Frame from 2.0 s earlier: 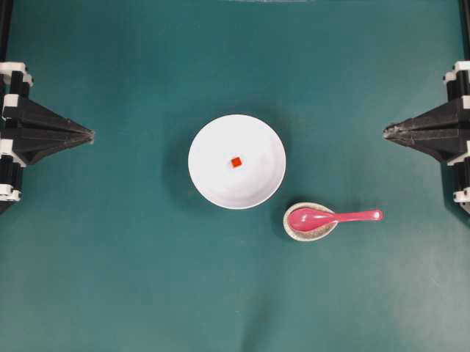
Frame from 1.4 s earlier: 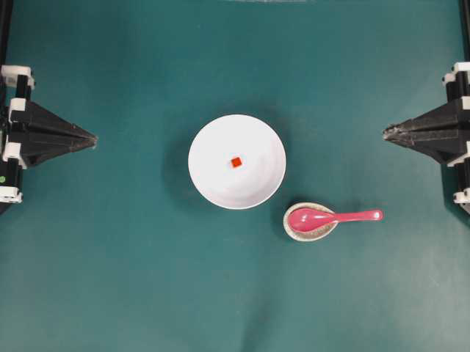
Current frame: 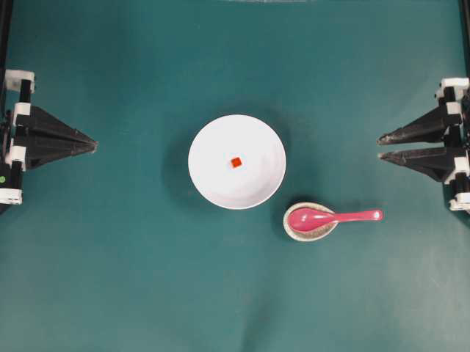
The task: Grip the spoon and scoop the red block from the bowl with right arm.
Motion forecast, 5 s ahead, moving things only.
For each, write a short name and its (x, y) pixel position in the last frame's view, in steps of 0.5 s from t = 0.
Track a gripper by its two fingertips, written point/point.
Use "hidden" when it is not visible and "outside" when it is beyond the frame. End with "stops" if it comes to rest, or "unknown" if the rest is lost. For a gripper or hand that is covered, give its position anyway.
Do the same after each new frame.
robot's right gripper: (391, 166)/(386, 128) (399, 185)/(391, 150) (389, 199)/(382, 166) (385, 207)/(379, 176) (373, 211)/(369, 178) (369, 232)/(363, 194) (361, 231)/(357, 194) (367, 233)/(362, 195) (365, 237)/(360, 200) (364, 233)/(360, 204) (364, 231)/(361, 206)

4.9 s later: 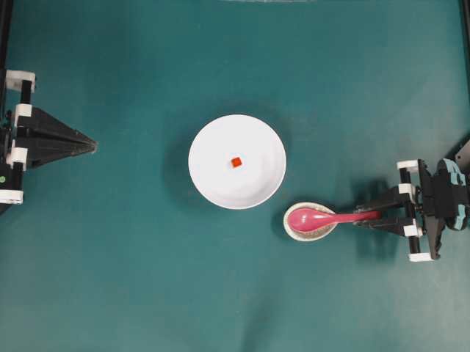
pink spoon: (329, 219) (326, 221) (327, 221) (322, 200) (319, 173) (310, 161) (290, 163) (276, 164) (272, 157) (271, 155) (264, 154)
robot's right gripper: (364, 231)/(361, 206) (361, 233)/(358, 207) (363, 231)/(359, 205) (361, 210)/(358, 183) (359, 179)/(357, 151) (353, 166)/(352, 138) (326, 163)/(327, 137) (308, 166)/(311, 141) (299, 157)/(300, 131) (297, 154)/(298, 129) (285, 154)/(287, 129)

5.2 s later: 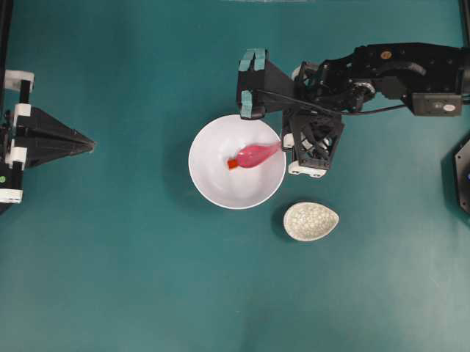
pink spoon: (259, 154) (256, 160) (251, 162) (240, 162) (232, 161) (230, 159) (229, 157) (234, 154) (244, 151) (251, 152) (250, 148)
small red block: (233, 164) (229, 167) (223, 168) (214, 165) (207, 163) (206, 161) (208, 159) (212, 154) (221, 150) (227, 152) (227, 148)
robot's right gripper: (280, 154)/(281, 129) (276, 160)/(277, 135) (271, 162)/(272, 137) (263, 165)/(264, 140) (253, 162)/(255, 137) (251, 162)/(252, 136) (252, 161)/(254, 135) (260, 158)/(262, 132) (273, 160)/(275, 134) (282, 162)/(284, 136) (285, 159)/(287, 132)

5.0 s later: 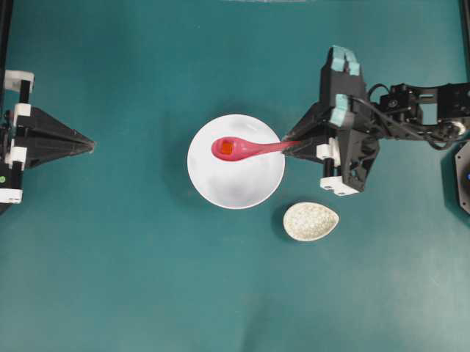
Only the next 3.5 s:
robot's right gripper: (285, 159)/(287, 131) (291, 158)/(292, 129) (292, 156)/(293, 127) (296, 155)/(297, 125) stops

